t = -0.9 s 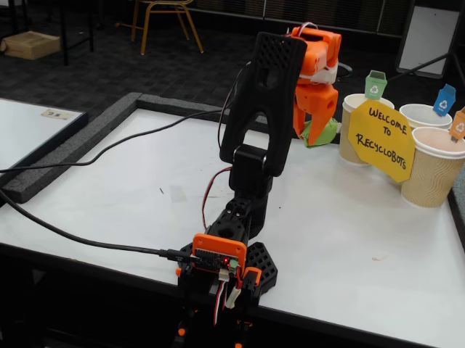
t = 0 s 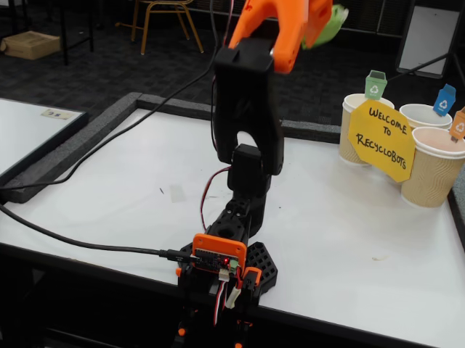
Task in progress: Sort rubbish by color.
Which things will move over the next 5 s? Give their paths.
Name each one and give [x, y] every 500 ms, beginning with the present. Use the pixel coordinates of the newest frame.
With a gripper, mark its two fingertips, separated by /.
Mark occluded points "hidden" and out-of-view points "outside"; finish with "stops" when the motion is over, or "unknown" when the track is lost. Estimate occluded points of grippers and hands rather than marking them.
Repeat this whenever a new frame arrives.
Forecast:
crumpled green paper: [325, 26] [337, 11] [352, 13] [366, 14] [399, 37] [403, 53] [396, 61] [390, 61] hidden hidden hidden
gripper: [313, 43]/[312, 42] [325, 34]/[324, 32] [333, 34]/[332, 33] [348, 39]/[347, 37] [388, 62]/[387, 60] [397, 63]/[396, 62] [388, 79]/[387, 78] [379, 77]/[371, 67] [373, 89]/[372, 88] [352, 61]/[352, 61] [335, 64]/[335, 64]

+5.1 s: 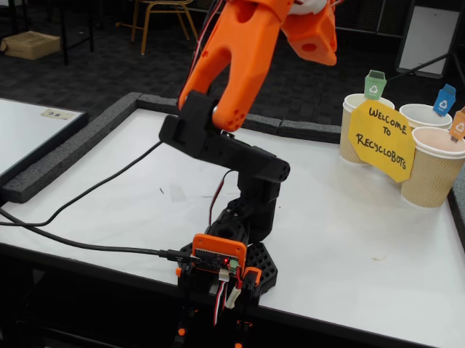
gripper: [336, 64]/[336, 64] [335, 82]/[335, 82] [332, 93]/[332, 93] [330, 49]/[330, 49] [331, 23]/[331, 23] [309, 72]/[309, 72] [273, 136]/[273, 135] [263, 180]/[263, 180] [260, 185]/[260, 185] [261, 179]/[261, 179] [260, 179]/[260, 179]

